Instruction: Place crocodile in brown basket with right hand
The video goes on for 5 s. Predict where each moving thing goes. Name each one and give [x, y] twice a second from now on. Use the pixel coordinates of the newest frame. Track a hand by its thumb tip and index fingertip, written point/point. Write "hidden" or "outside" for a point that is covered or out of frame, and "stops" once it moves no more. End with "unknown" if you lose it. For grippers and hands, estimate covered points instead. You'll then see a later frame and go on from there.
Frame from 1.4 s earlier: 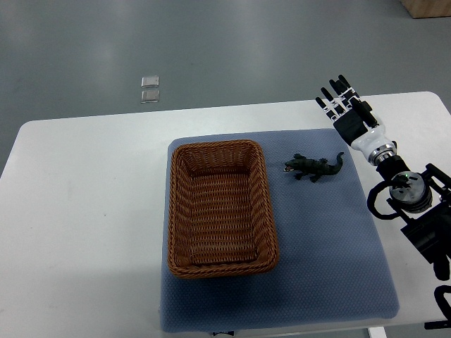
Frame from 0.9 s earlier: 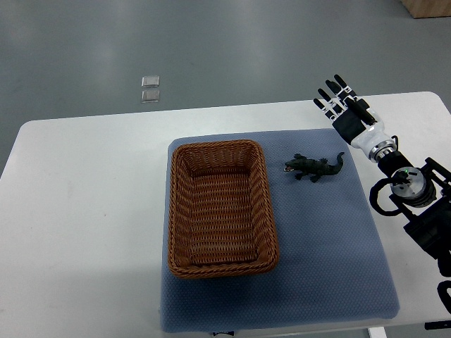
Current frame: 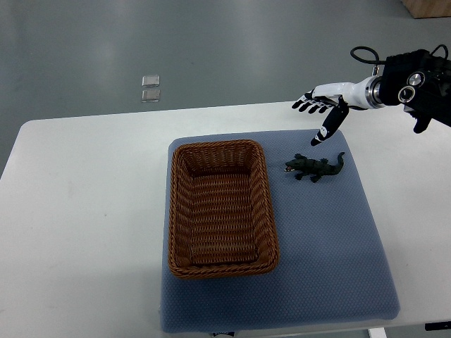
dark green toy crocodile: [314, 167] [314, 167] [315, 166] [319, 165] [323, 165] [335, 131] [290, 121] [245, 111] [217, 162] [215, 186] [219, 196]
black and white five-fingered robot hand: [314, 143]/[293, 107] [314, 165]/[291, 130] [314, 182]/[292, 149] [315, 183]/[299, 158] [319, 175]/[304, 159] [332, 139]/[318, 122] [290, 131]/[270, 113] [248, 123]/[222, 105] [219, 174]/[196, 157] [217, 197]/[195, 181] [219, 202]/[190, 177]

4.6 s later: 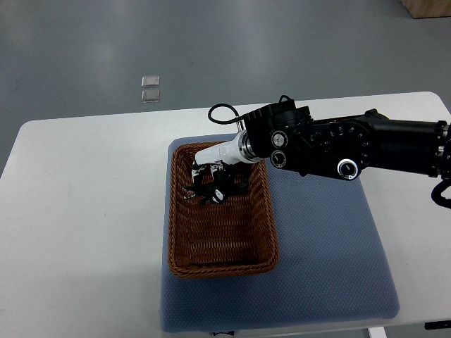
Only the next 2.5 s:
black and white five-fingered robot hand: [218, 201]/[196, 185] [220, 203]/[189, 175] [221, 137]/[195, 95] [263, 56]/[274, 21] [308, 69]/[308, 41] [335, 77]/[329, 53]

